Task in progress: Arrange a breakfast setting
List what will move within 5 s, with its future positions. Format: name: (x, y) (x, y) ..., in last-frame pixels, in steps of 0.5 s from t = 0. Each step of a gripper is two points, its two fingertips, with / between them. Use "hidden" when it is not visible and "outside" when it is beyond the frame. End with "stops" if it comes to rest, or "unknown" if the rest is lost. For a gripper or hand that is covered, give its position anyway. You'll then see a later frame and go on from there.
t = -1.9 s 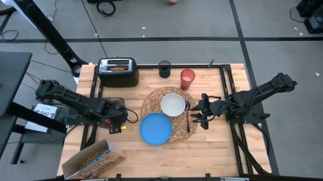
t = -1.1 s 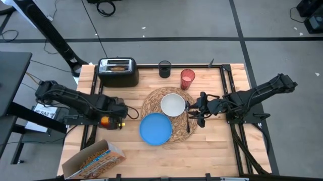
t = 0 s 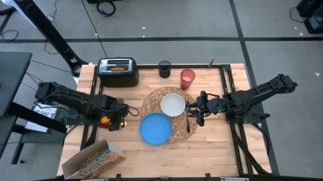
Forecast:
red apple: (105, 121) (105, 121) (105, 121) (104, 122) (111, 118) (127, 110) (141, 104) (153, 99) stops
robot's left gripper: (117, 118)/(117, 123) (119, 119)/(119, 123) (117, 120)/(117, 125) (116, 121)/(117, 122) (115, 117)/(115, 117) (141, 99)/(142, 99) (156, 94)/(156, 94) (159, 93)/(159, 94) (158, 94)/(159, 95) (158, 92)/(161, 95) (157, 88)/(160, 92)
robot's right gripper: (187, 111)/(188, 107) (187, 112)/(188, 107) (187, 113)/(188, 108) (188, 112)/(188, 107) (188, 111)/(189, 106) (191, 106)/(192, 101) (192, 109)/(192, 104) (193, 110)/(193, 106) stops

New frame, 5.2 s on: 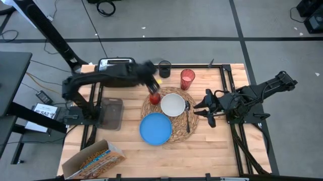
slice of toast: hidden hidden (118, 69) (118, 69) (118, 69) (118, 69) (118, 69) (118, 69) (118, 69) (121, 71) (129, 74)
robot's left gripper: (152, 77)/(155, 81) (118, 60)/(122, 64) (122, 65)/(122, 70) (119, 67)/(120, 71) (118, 68)/(118, 70) (117, 71)/(118, 74) (117, 67)/(118, 70) (116, 70)/(117, 72) (115, 70)/(116, 73) (114, 70)/(115, 72) (116, 65)/(116, 65)

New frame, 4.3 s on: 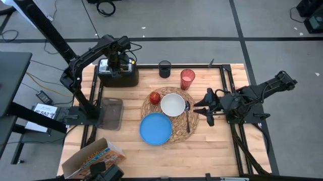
slice of toast: (118, 69) (126, 73) (134, 76) (142, 93) (152, 129) (154, 131) (154, 125) (154, 125) (154, 125) (154, 125) hidden
orange Cheerios cereal box: (94, 160) (94, 160) (94, 160) (94, 160) (94, 160) (94, 160) (94, 160) (94, 160) (95, 160) (101, 158) (118, 143)
robot's left gripper: (115, 70)/(115, 73) (115, 68)/(115, 69) (122, 56)/(123, 57) (137, 102)/(137, 103) (149, 136)/(149, 136) (148, 127)/(149, 128) (146, 116)/(147, 121) (113, 140)/(114, 145) (92, 155)/(94, 161) (99, 159)/(100, 159) (113, 145)/(113, 145)
robot's right gripper: (193, 111)/(193, 106) (193, 110)/(193, 105) (193, 110)/(193, 105) (192, 114)/(193, 109) (189, 134)/(189, 129) (185, 143)/(184, 137) (181, 136)/(181, 127) (176, 126)/(176, 115) (176, 128)/(177, 117) (171, 136)/(171, 125) (175, 131)/(175, 117)

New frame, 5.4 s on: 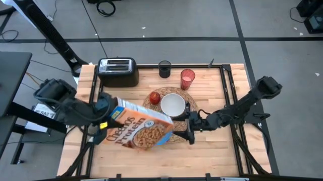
orange Cheerios cereal box: (137, 125) (147, 115) (150, 107) (157, 103) (169, 99) (192, 96) (204, 98) stops
robot's left gripper: (123, 125)/(123, 125) (132, 116)/(132, 116) (139, 106)/(139, 106) (132, 99)/(132, 105) (111, 85)/(109, 93) (131, 75)/(133, 81) (144, 75)/(147, 81) (150, 85)/(154, 91) (151, 94)/(155, 100) stops
robot's right gripper: (172, 131)/(171, 119) (166, 122)/(165, 111) (169, 115)/(165, 103) (170, 113)/(167, 102) (188, 106)/(186, 97) (211, 101)/(208, 93) (222, 100)/(219, 92) (221, 100)/(220, 92) (216, 102)/(216, 94) (218, 99)/(218, 93) (219, 99)/(219, 93)

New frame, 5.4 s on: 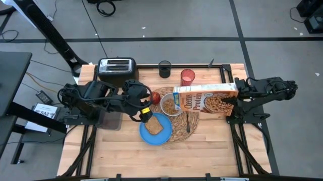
orange Cheerios cereal box: (205, 99) (205, 100) (205, 99) (205, 99) (206, 98) (208, 97) (209, 96) (214, 90) (235, 71) (256, 52) (230, 58)
robot's left gripper: (150, 95)/(154, 101) (150, 93)/(154, 99) (150, 92)/(154, 98) (150, 90)/(155, 96) (150, 89)/(155, 94) (159, 83)/(162, 89) (164, 67)/(167, 75) (157, 56)/(160, 65) (154, 52)/(158, 63) (193, 71)/(196, 87) (203, 76)/(203, 92)
robot's right gripper: (220, 100)/(220, 93) (220, 100)/(220, 93) (220, 100)/(220, 93) (220, 99)/(220, 92) (220, 99)/(219, 91) (223, 97)/(222, 90) (224, 96)/(223, 89) (225, 93)/(224, 86) (252, 71)/(248, 63) (255, 77)/(248, 66) (237, 78)/(233, 68)

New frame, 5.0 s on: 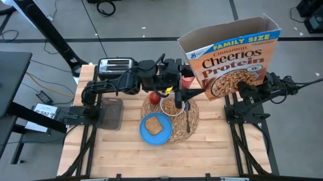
orange Cheerios cereal box: (230, 58) (209, 56) (201, 51) (161, 93) (122, 134) (99, 158) (101, 157) (103, 155) (104, 154) stops
robot's left gripper: (203, 76)/(203, 92) (200, 58)/(202, 72) (192, 56)/(193, 65) (141, 74)/(138, 84) (109, 132)/(99, 140) (103, 156)/(93, 161) (109, 153)/(102, 158) (108, 147)/(100, 152) (109, 144)/(99, 152) (107, 146)/(96, 153) (109, 145)/(98, 152)
robot's right gripper: (237, 78)/(233, 68) (222, 78)/(221, 67) (214, 77)/(214, 63) (202, 97)/(202, 81) (182, 89)/(191, 77) (165, 92)/(176, 79) (160, 96)/(174, 86) (166, 94)/(180, 85) stops

